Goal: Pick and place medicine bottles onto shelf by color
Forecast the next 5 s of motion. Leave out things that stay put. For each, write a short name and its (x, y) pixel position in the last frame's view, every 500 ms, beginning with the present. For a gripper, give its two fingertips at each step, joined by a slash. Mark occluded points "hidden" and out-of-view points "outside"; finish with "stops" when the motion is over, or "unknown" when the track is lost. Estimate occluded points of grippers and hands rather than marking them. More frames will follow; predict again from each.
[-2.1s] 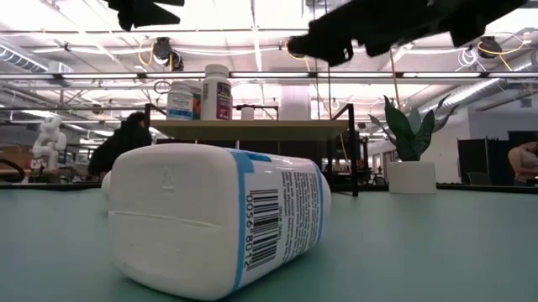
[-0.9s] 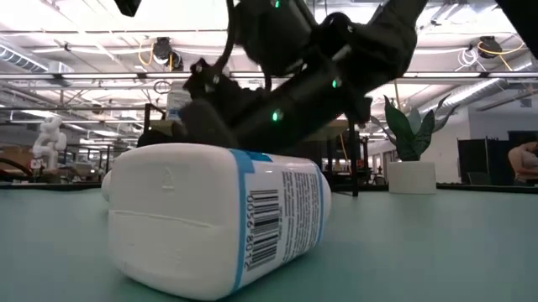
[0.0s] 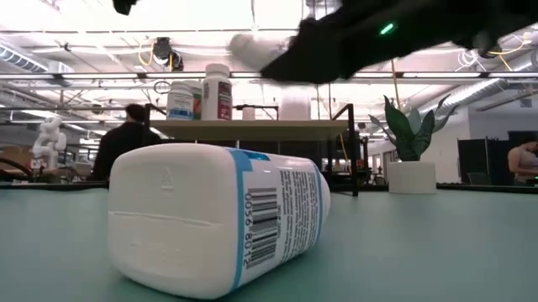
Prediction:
small white bottle with blue label: (262, 57) (290, 24) (289, 13) (287, 5) (283, 8) (286, 34) (286, 43) (286, 52) (286, 58) (277, 48) (268, 55)
robot's left gripper: outside (254, 9)/outside (279, 35)/outside (297, 27)/outside (299, 30)/(311, 7) (291, 44)/(300, 38) (298, 53)/(298, 45) (293, 66)/(293, 60) (291, 73)/(291, 66) (268, 97)/(275, 87) (192, 69)/(199, 53)
robot's right gripper: (257, 81)/(274, 77) (287, 48)/(304, 41) (285, 27)/(302, 23) (283, 31)/(300, 27) (282, 37)/(298, 33) (300, 38)/(302, 54) outside/(294, 8) (264, 11)/(264, 40) (263, 26)/(262, 42) (262, 18)/(263, 32) (253, 35)/(258, 38)

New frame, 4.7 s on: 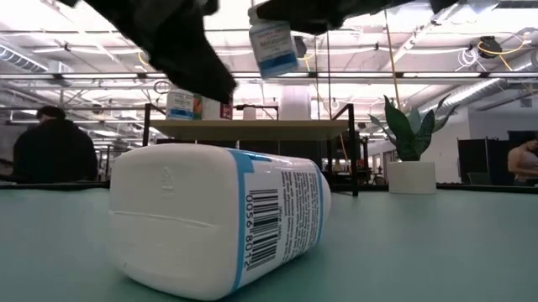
small white bottle with blue label: (272, 41) (265, 64) (248, 97) (245, 104) (246, 103) (247, 103) stops
robot's left gripper: (239, 100)/(243, 90) (167, 50)/(173, 37) (138, 50)/(145, 47) (132, 50)/(139, 46) (132, 50)/(139, 46) (132, 49)/(139, 46) (132, 49)/(139, 46) (132, 50)/(139, 46) (133, 52)/(142, 49) (143, 69)/(152, 70) (164, 80)/(161, 72)
robot's right gripper: (258, 16)/(260, 24) (259, 47)/(263, 52) (236, 88)/(241, 91) (242, 88)/(246, 92) (242, 88)/(246, 92) (241, 88)/(245, 93) (241, 91)/(247, 96) (251, 74)/(254, 78) (259, 76)/(256, 82) (274, 46)/(254, 61) (255, 0)/(240, 40)

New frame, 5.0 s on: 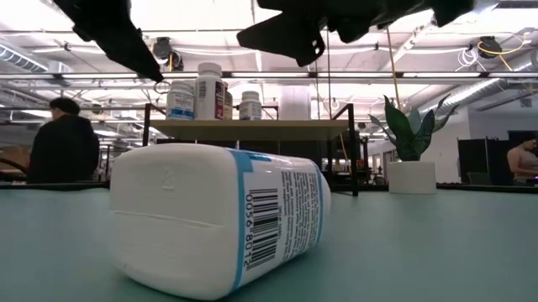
square white and blue melatonin bottle: (219, 218) (219, 218) (219, 218) (230, 210) (242, 202) (254, 195) (254, 195) (246, 192) (205, 69) hidden hidden
robot's left gripper: (164, 80)/(161, 72) (161, 91)/(141, 82) (157, 92)/(136, 83) (153, 93)/(130, 82) (152, 94)/(130, 83) (151, 95)/(129, 84) (151, 95)/(129, 84) (151, 95)/(129, 84) (147, 91)/(119, 78) outside outside
robot's right gripper: (255, 0)/(240, 40) outside/(189, 25) (262, 76)/(220, 109) (327, 202)/(270, 194) (279, 155)/(257, 163) outside/(244, 63) (259, 22)/(261, 123) (283, 188)/(282, 211) (277, 125)/(259, 161) outside outside

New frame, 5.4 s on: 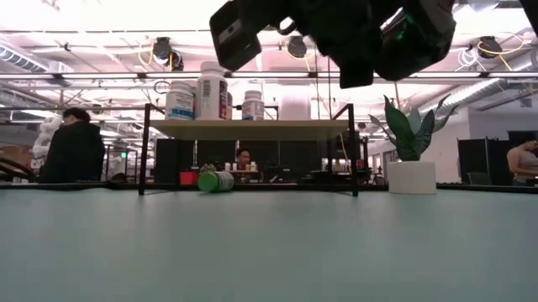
square white and blue melatonin bottle: hidden hidden hidden hidden hidden (203, 34) (207, 49) (208, 55) (207, 58) (200, 33) (201, 9)
robot's left gripper: outside outside outside outside outside (214, 31)/(207, 17) (210, 49)/(214, 43) (212, 50)/(216, 46) (212, 54)/(215, 51) (208, 61)/(190, 35) (228, 32)/outside
robot's right gripper: outside outside outside outside (206, 10)/(202, 57) outside/(249, 9) outside/(244, 5) (201, 3)/(229, 35) (200, 26)/(218, 42) outside/(198, 11) outside

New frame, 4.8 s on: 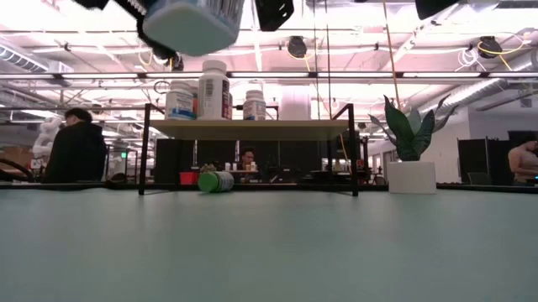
square white and blue melatonin bottle: (195, 7) (211, 12) (227, 16) (236, 17) (240, 13) (243, 29) (247, 57) (246, 77) (252, 100) stops
robot's left gripper: (216, 42)/outside (228, 19)/outside (240, 48)/(218, 23) (248, 71)/(246, 64) (252, 63)/(251, 52) (251, 62)/(251, 48) (181, 58)/(172, 35) (149, 43)/(139, 25) (146, 44)/(136, 26) (146, 44)/(136, 26) (141, 45)/(130, 28)
robot's right gripper: outside outside outside outside outside outside (234, 31)/(240, 41) (237, 62)/(244, 69) (240, 88)/(246, 92) (242, 89)/(249, 95) (243, 69)/(250, 77)

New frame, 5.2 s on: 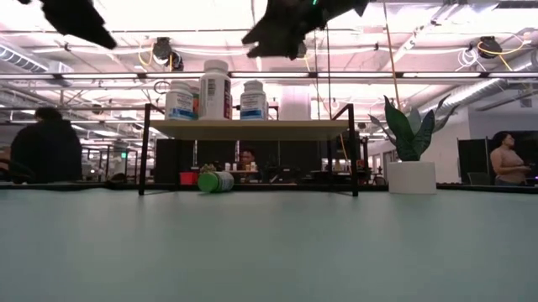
amber pill bottle: hidden hidden hidden hidden hidden hidden hidden (2, 154) (3, 162) (4, 169) (5, 174)
robot's left gripper: (121, 48)/(110, 30) outside outside outside outside outside outside outside outside outside outside
robot's right gripper: (242, 43)/(248, 56) outside outside/(265, 12) outside/(264, 9) outside/(264, 7) outside/(179, 18) outside/(4, 38) outside outside outside outside

